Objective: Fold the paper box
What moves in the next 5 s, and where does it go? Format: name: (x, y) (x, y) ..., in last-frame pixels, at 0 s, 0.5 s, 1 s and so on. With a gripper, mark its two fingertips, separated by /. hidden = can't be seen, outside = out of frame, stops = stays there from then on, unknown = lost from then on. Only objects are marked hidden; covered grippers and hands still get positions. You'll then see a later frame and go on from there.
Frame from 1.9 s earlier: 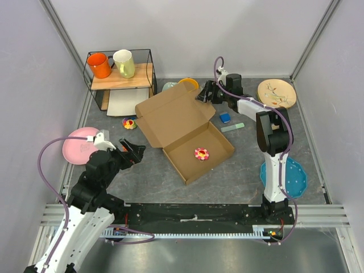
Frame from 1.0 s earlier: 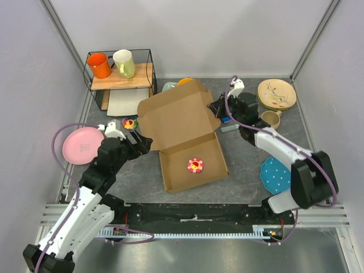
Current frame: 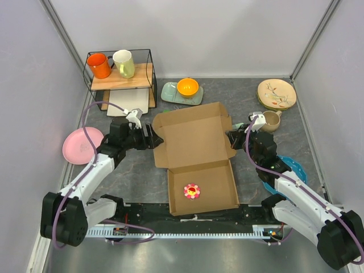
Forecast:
brown cardboard box: (196, 158) (195, 157) (192, 150) (192, 145) (192, 145) (192, 145) (196, 144) (196, 144) stops
pink flower toy: (192, 191) (187, 190) (180, 180) (180, 173) (179, 171) (179, 171) (184, 170) (184, 170) (184, 169) (184, 168) (183, 166)
robot's left gripper: (151, 141)/(162, 140) (160, 139)/(161, 139) (159, 132)/(159, 132) (157, 126)/(157, 126) (159, 126)/(159, 126) (159, 126)/(159, 126) (152, 120)/(161, 124) (157, 127)/(164, 130) (164, 129)/(164, 129) stops
robot's right gripper: (226, 132)/(226, 132) (226, 133)/(226, 133) (220, 125)/(228, 124) (222, 128)/(230, 127) (222, 125)/(227, 124) (224, 128)/(224, 128) (230, 128)/(230, 128) (229, 128)/(229, 128) (229, 128)/(229, 128) (231, 130)/(235, 130) (231, 132)/(231, 132)

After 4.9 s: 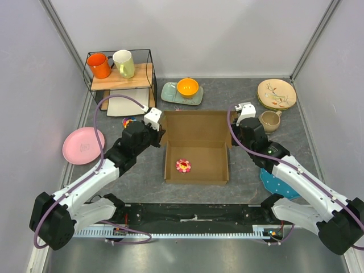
brown cardboard box: (197, 147) (196, 149) (196, 150) (199, 151) (201, 153) (203, 155) (205, 156) (205, 151) stops
pink flower toy: (183, 166) (183, 167) (183, 167) (185, 166) (186, 167) (189, 168) (190, 167) (190, 157) stops
robot's left gripper: (164, 129)/(164, 129) (164, 133)/(164, 133) (165, 133)/(165, 133) (169, 133)/(169, 133) (171, 135)/(171, 135) (173, 138)/(174, 138) (176, 141)/(177, 141) (174, 154)/(176, 155) (162, 159)/(164, 159) (140, 151)/(154, 149) (163, 128)/(177, 129)
robot's right gripper: (233, 131)/(233, 131) (230, 132)/(230, 132) (228, 134)/(228, 134) (230, 136)/(230, 136) (230, 142)/(230, 142) (231, 145)/(231, 145) (231, 147)/(232, 147) (229, 152)/(235, 152) (236, 149)/(245, 149) (244, 134)/(259, 136) (223, 140)/(236, 140)

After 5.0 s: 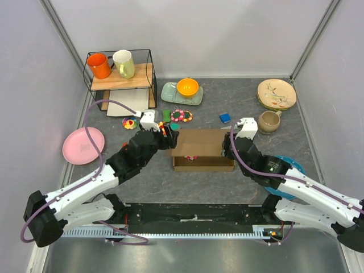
brown cardboard box: (203, 150) (202, 154) (203, 153) (204, 152) (203, 153) (202, 154) (202, 153) (205, 153) (205, 152) (199, 157) (194, 162)
robot's left gripper: (164, 130)/(178, 131) (173, 159)/(181, 161) (169, 153)/(179, 154) (168, 154)/(178, 154) (171, 151)/(181, 152) (170, 151)/(181, 151) (173, 152)/(183, 152) (175, 151)/(184, 151) (179, 149)/(180, 149) (172, 155)/(173, 155) (163, 164)/(171, 162)
robot's right gripper: (224, 142)/(236, 142) (222, 158)/(233, 159) (230, 149)/(240, 150) (225, 158)/(238, 159) (225, 160)/(240, 160) (223, 171)/(237, 170) (223, 170)/(236, 170) (234, 143)/(247, 147) (228, 149)/(234, 151) (222, 156)/(227, 157) (216, 161)/(227, 163)

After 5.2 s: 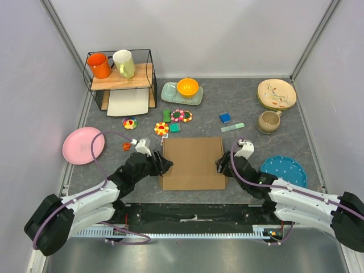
brown cardboard box: (193, 164) (194, 164) (195, 164) (195, 164) (195, 164) (197, 164) (200, 160) (200, 158) (199, 159) (198, 156) (198, 154)
robot's left gripper: (164, 164)/(172, 163) (165, 162)/(169, 161) (158, 158)/(165, 157) (157, 168)/(157, 168) (163, 166)/(163, 166) (164, 167)/(164, 167) (165, 166)/(165, 166) (165, 160)/(165, 160) (164, 154)/(164, 154) (165, 149)/(165, 149) (165, 145)/(165, 145)
robot's right gripper: (217, 162)/(227, 163) (218, 161)/(225, 162) (225, 153)/(236, 155) (232, 167)/(232, 167) (227, 169)/(227, 169) (228, 170)/(228, 170) (232, 159)/(232, 159) (234, 155)/(234, 155) (233, 158)/(233, 158) (235, 155)/(236, 155) (234, 151)/(238, 152)

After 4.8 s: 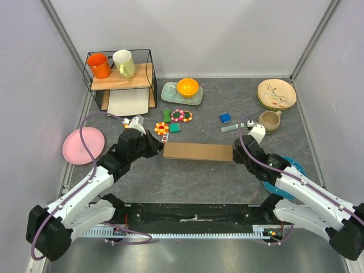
brown cardboard box: (198, 152) (197, 158) stops
robot's left gripper: (165, 145)/(165, 145) (165, 148)/(165, 148) (164, 150)/(165, 149) (165, 150)/(166, 150) (151, 144)/(158, 143) (152, 144)/(161, 149) (157, 146)/(164, 152) (162, 144)/(164, 146) (163, 144)/(163, 144) stops
robot's right gripper: (234, 151)/(236, 152) (234, 150)/(239, 151) (237, 145)/(246, 147) (242, 145)/(252, 146) (251, 136)/(263, 138) (239, 141)/(251, 140) (238, 143)/(249, 141) (237, 144)/(249, 142) (236, 149)/(252, 145) (233, 157)/(247, 151) (233, 160)/(242, 157)

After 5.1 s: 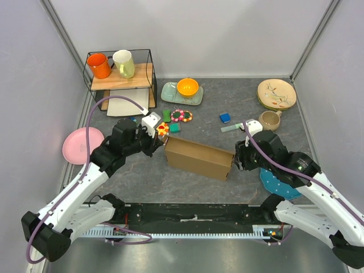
brown cardboard box: (200, 158) (200, 158) (200, 157) (201, 155) (202, 152) (201, 151) (203, 147) (205, 143) stops
robot's left gripper: (163, 142)/(163, 142) (162, 143)/(162, 143) (161, 143)/(161, 143) (162, 143)/(162, 143) (162, 143)/(162, 143) (161, 142)/(161, 142) (162, 139)/(162, 139) (162, 137)/(167, 141) (164, 128)/(173, 135) (168, 126)/(170, 128) (169, 130)/(169, 130)
robot's right gripper: (234, 160)/(242, 157) (236, 158)/(237, 158) (235, 154)/(241, 153) (238, 149)/(238, 149) (236, 146)/(236, 146) (234, 145)/(234, 145) (238, 144)/(238, 144) stops

